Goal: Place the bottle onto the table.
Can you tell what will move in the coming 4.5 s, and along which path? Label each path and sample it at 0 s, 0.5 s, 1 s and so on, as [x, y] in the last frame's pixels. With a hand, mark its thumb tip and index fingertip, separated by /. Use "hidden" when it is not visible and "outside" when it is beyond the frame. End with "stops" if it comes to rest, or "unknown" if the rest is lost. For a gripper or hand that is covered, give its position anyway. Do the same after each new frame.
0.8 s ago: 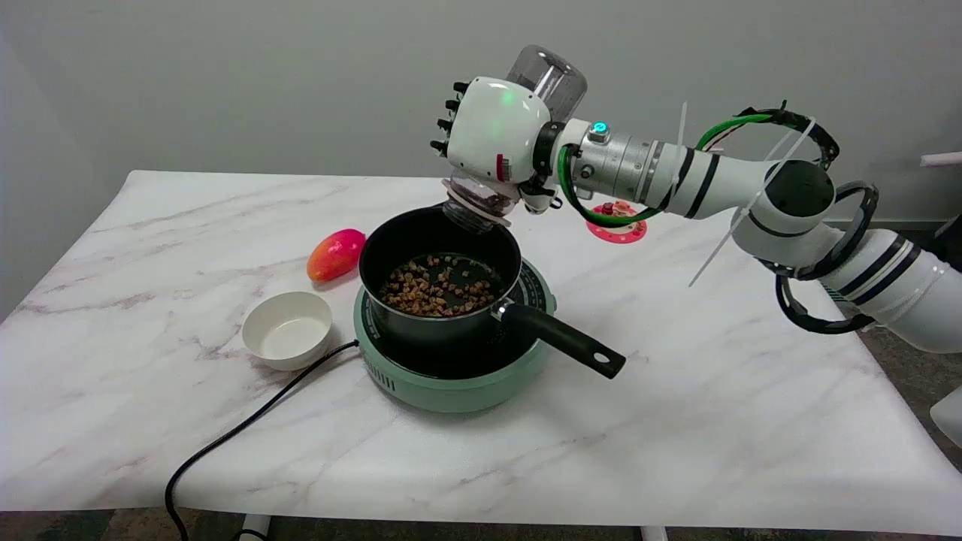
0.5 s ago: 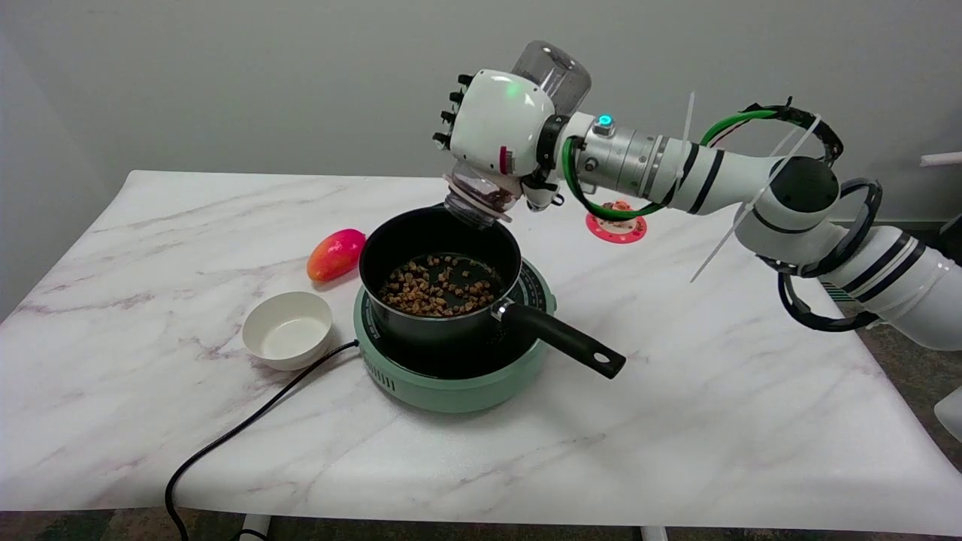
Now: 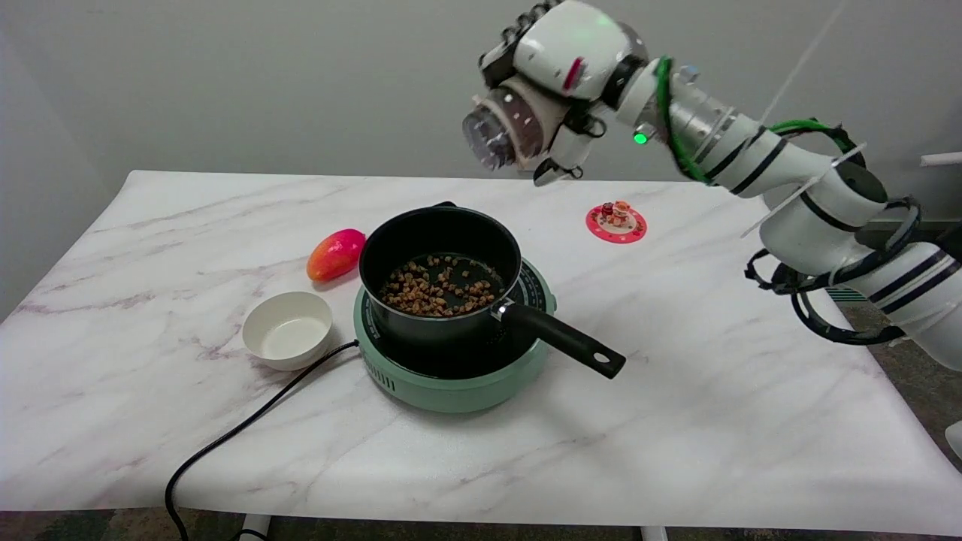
clear bottle with beige sleeve: [555, 93] [640, 120] [725, 148] [723, 172] [699, 195] [680, 216] [683, 228] [686, 239] [692, 246] [700, 246]
white five-fingered robot hand: [537, 179]/[487, 93] [608, 168]/[593, 101] [680, 157]/[699, 110] [678, 171]/[702, 129] [658, 192]/[680, 151] [643, 212]/[663, 170] [648, 230]/[666, 177] [653, 248]/[669, 185] [666, 266]/[684, 185] [692, 283]/[719, 175]

